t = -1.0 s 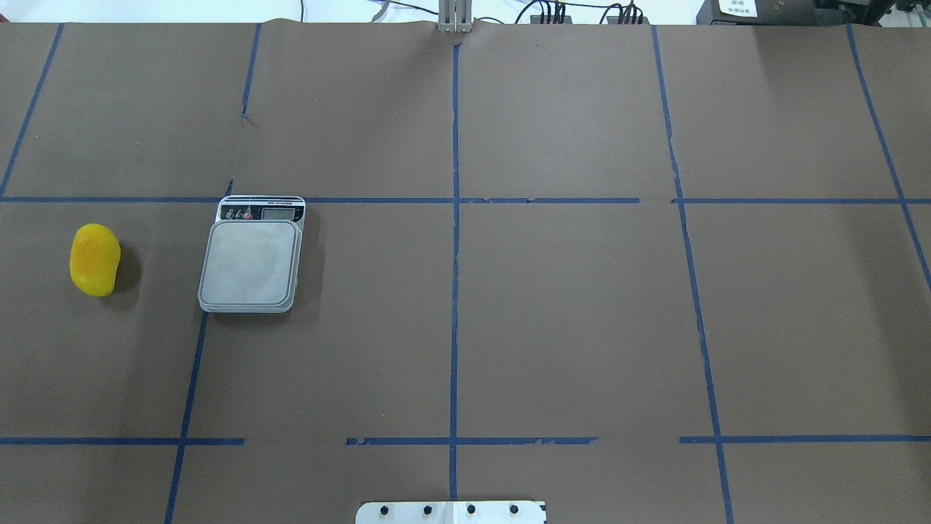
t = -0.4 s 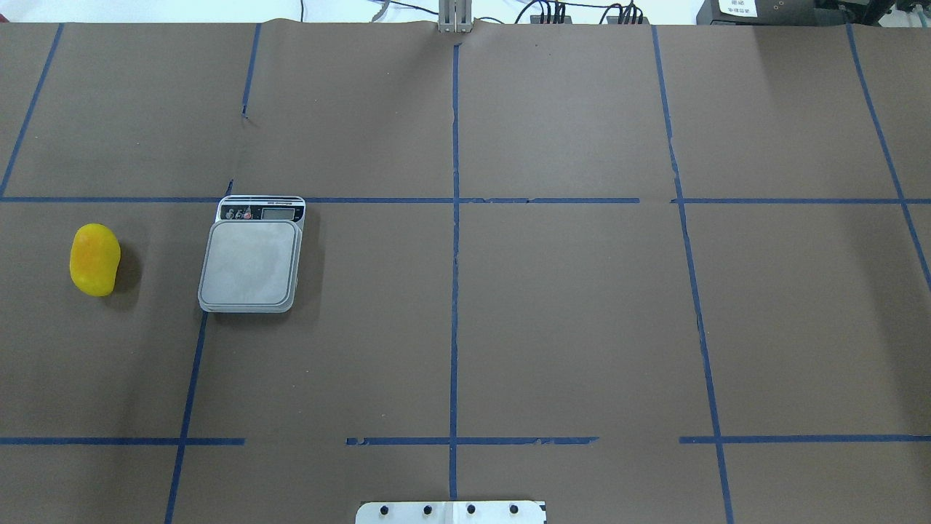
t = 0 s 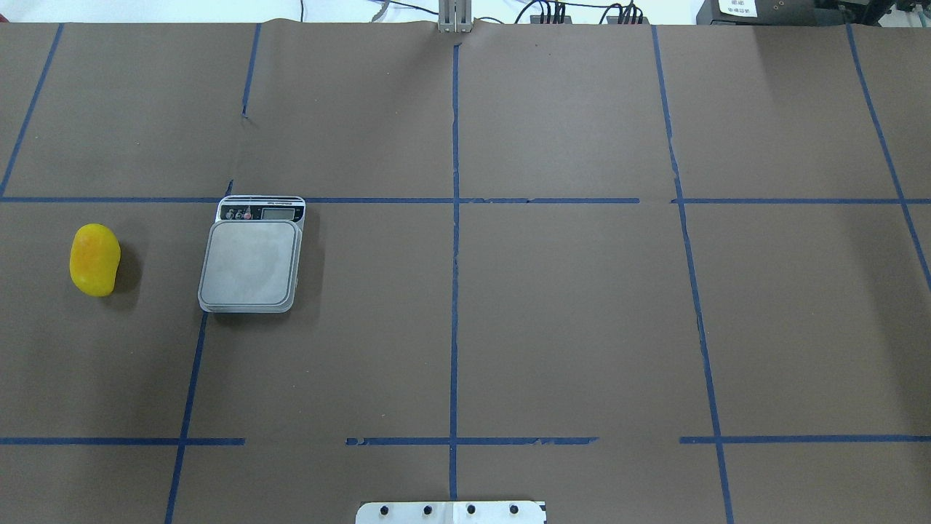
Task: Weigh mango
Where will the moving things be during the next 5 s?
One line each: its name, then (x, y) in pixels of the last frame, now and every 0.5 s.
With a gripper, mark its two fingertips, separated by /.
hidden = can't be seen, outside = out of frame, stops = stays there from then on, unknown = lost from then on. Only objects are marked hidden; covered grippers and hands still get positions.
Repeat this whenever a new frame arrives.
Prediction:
yellow mango: (95, 259) (95, 259) (95, 259) (95, 259) (92, 257) (89, 255) (123, 233) (201, 234) (234, 243) stops
robot's left gripper: outside outside/(19, 209) (34, 248)/(87, 245) (61, 260)/(113, 256) (89, 263)/(125, 261) (82, 260)/(116, 259) (116, 215)/(153, 210) (200, 228)/(236, 222) (223, 247)/(258, 242) (187, 214)/(241, 207) (24, 119)/(90, 120)

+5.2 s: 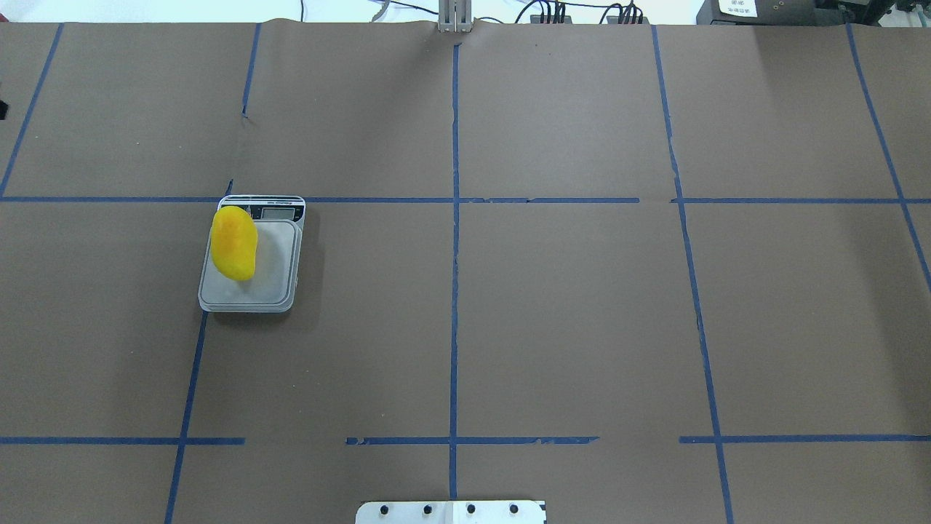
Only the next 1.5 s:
robot's left gripper: outside/(2, 117) outside outside outside

